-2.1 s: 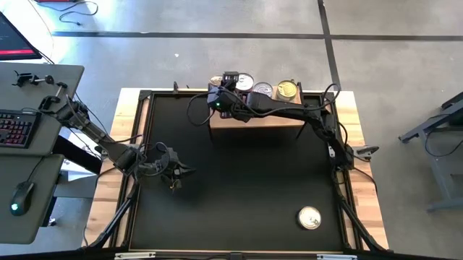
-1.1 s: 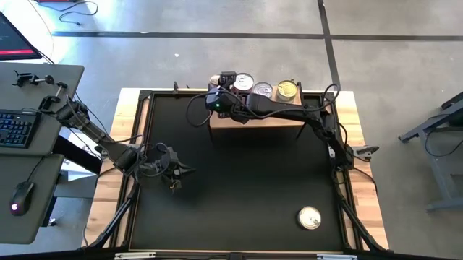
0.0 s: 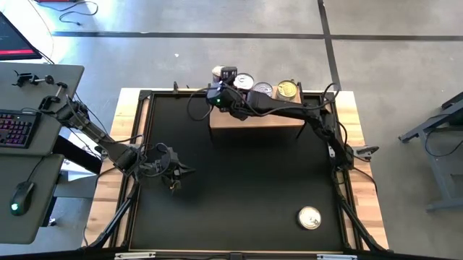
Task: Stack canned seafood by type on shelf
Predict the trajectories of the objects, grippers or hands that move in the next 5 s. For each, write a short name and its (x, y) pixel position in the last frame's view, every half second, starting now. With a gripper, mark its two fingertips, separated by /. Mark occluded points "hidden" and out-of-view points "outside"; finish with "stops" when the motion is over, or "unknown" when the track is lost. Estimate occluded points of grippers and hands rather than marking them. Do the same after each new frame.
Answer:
gold can with light blue label: (309, 218) (309, 218) (309, 218) (309, 218) (309, 218) (309, 218) (309, 218) (309, 218) (309, 218) (308, 218) (293, 210)
left gripper: (196, 171)/(196, 170) (196, 171)/(196, 170) (196, 171)/(196, 170) (196, 171)/(196, 170) (196, 172)/(196, 170) (195, 174)/(195, 172) (196, 175)/(196, 174) (196, 177)/(196, 175) (205, 187)/(206, 186) (217, 201)/(217, 199) (215, 206)/(216, 203)
right gripper: (216, 85)/(224, 70) (216, 86)/(224, 71) (216, 87)/(224, 72) (216, 88)/(224, 73) (214, 89)/(226, 75) (214, 99)/(230, 85) (228, 144)/(237, 129) (241, 189)/(244, 172) (266, 208)/(269, 190) (294, 222)/(300, 202) (291, 220)/(295, 201)

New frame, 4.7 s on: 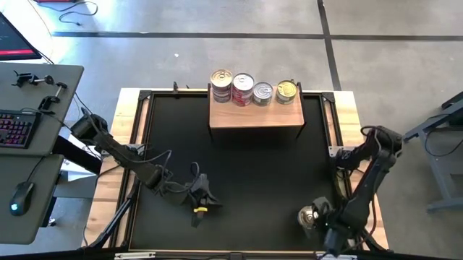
gold can with light blue label: (308, 217) (282, 206) (257, 194) (235, 185) (233, 184) (231, 184) (231, 184) (232, 184) (239, 181) (244, 178) (246, 178)
left gripper: (221, 206)/(222, 204) (210, 205)/(212, 202) (199, 205)/(202, 201) (193, 204)/(197, 199) (209, 200)/(212, 196) (217, 200)/(220, 196) (222, 197)/(224, 194) (226, 191)/(227, 188) (227, 188)/(228, 185) (206, 192)/(207, 189) (203, 188)/(204, 185)
right gripper: (305, 227)/(312, 207) (281, 215)/(283, 196) (257, 203)/(254, 185) (238, 193)/(231, 176) (239, 191)/(230, 174) (240, 189)/(228, 175) (240, 187)/(228, 176) (240, 187)/(228, 177) (245, 186)/(233, 176) (250, 183)/(237, 174) (252, 183)/(239, 174)

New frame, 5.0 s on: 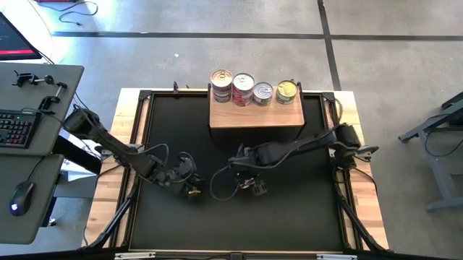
gold can with light blue label: (246, 178) (242, 178) (226, 177) (217, 96) (217, 71) (221, 76) (224, 76) stops
left gripper: (203, 188)/(204, 185) (203, 179)/(204, 177) (193, 175)/(194, 173) (193, 169)/(193, 167) (192, 166)/(192, 164) (193, 165)/(193, 163) (193, 164)/(193, 162) (193, 156)/(193, 155) (193, 139)/(192, 138) (193, 122)/(192, 120) (204, 102)/(203, 100)
right gripper: (252, 183)/(239, 174) (247, 183)/(237, 173) (228, 185)/(223, 170) (220, 104)/(219, 88) (217, 77)/(218, 62) (220, 81)/(220, 66) stops

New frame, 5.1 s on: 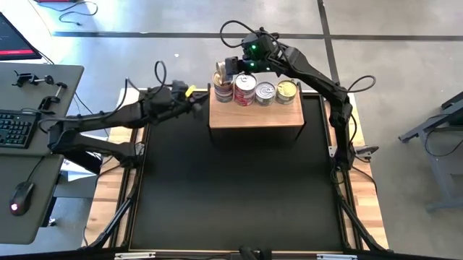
gold can with light blue label: (224, 73) (223, 73) (223, 74) (224, 74) (224, 74) (225, 74) (226, 75) (226, 74) (226, 73) (226, 73) (209, 89)
left gripper: (209, 96)/(208, 94) (215, 82)/(214, 80) (214, 77)/(213, 75) (217, 78)/(216, 76) (218, 74)/(217, 72) (219, 71)/(218, 69) (221, 72)/(220, 70) (221, 72)/(220, 70) (221, 72)/(221, 70) (223, 69)/(222, 67) (222, 66)/(221, 63)
right gripper: (223, 82)/(221, 64) (223, 82)/(221, 64) (231, 81)/(229, 64) (236, 81)/(234, 65) (229, 82)/(228, 66) (226, 83)/(225, 66) (226, 84)/(224, 67) (230, 82)/(229, 66) (233, 79)/(232, 64) (229, 80)/(227, 64) (229, 80)/(227, 64)

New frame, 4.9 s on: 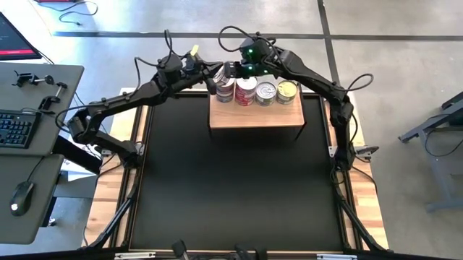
gold can with light blue label: (222, 76) (173, 126) (153, 148) (153, 149) (153, 150) (154, 150) (160, 152) (191, 164) (216, 186) (224, 189) (224, 189)
left gripper: (224, 64)/(223, 62) (218, 69)/(218, 67) (199, 111)/(199, 107) (172, 149)/(172, 138) (155, 160)/(157, 140) (153, 160)/(156, 141) (159, 162)/(163, 143) (188, 173)/(197, 156) (211, 194)/(221, 178) (211, 200)/(220, 184) (202, 206)/(208, 196)
right gripper: (226, 82)/(225, 66) (235, 75)/(233, 60) (244, 76)/(240, 61) (250, 83)/(244, 68) (253, 92)/(245, 79) (254, 105)/(244, 93) (259, 115)/(250, 102) (290, 126)/(283, 110) (283, 161)/(278, 143) (256, 193)/(252, 175) (242, 189)/(236, 173)

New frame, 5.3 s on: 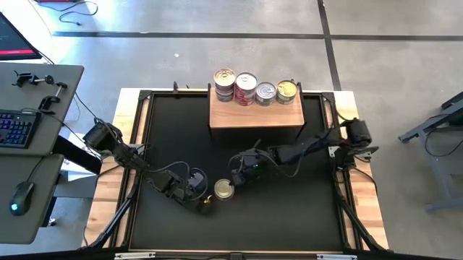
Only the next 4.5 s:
left gripper: (208, 209)/(212, 205) (214, 204)/(217, 200) (218, 200)/(221, 196) (222, 196)/(224, 192) (219, 192)/(221, 189) (208, 196)/(210, 193) (202, 194)/(205, 191) (200, 181)/(202, 178) (198, 167)/(199, 164) (197, 158)/(198, 156)
right gripper: (236, 189)/(229, 175) (237, 191)/(228, 177) (237, 192)/(226, 181) (236, 194)/(224, 184) (235, 199)/(225, 187) (230, 205)/(225, 187) (224, 206)/(219, 187) (222, 206)/(218, 188) stops

